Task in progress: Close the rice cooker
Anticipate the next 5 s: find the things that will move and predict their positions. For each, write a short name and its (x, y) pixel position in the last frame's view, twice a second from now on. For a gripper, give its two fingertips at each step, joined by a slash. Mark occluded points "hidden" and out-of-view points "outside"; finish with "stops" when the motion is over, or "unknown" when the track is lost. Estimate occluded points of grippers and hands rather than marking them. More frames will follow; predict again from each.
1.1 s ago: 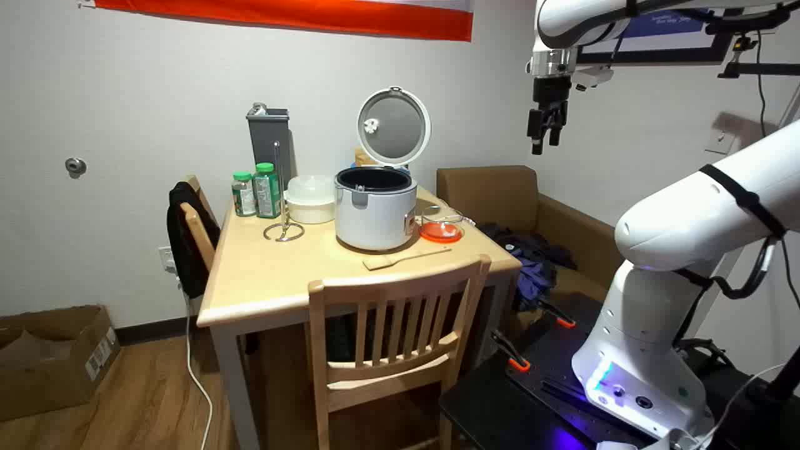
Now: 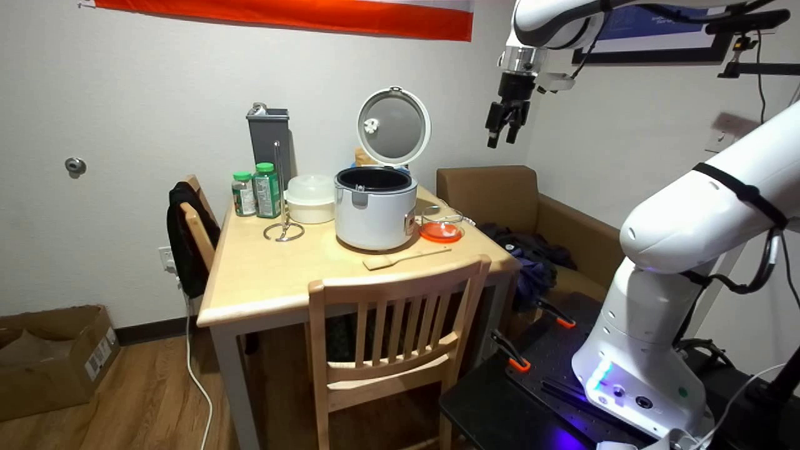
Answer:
gripper: (509, 143)/(492, 147) (488, 130)/(470, 133) (480, 128)/(462, 129) (439, 121)/(420, 120) (423, 94)/(401, 92) (423, 89)/(401, 86) (435, 93)/(412, 88) (443, 122)/(421, 116) (442, 132)/(426, 127) (433, 128)/(426, 125) (432, 127)/(425, 125)

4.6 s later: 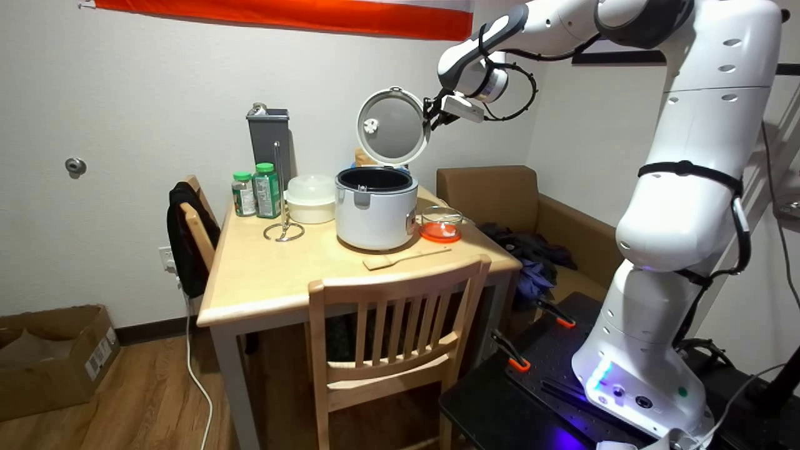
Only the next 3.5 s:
round white rice cooker lid: (392, 126) (390, 126) (388, 126) (385, 127) (381, 134) (379, 143) (379, 150) (379, 174)
gripper: (433, 128)/(426, 125) (431, 127)/(424, 125) (427, 126)/(420, 125) (427, 129)/(420, 128) (422, 145)/(414, 143) (417, 158)/(410, 157) (418, 158)/(412, 157) (421, 156)/(421, 156)

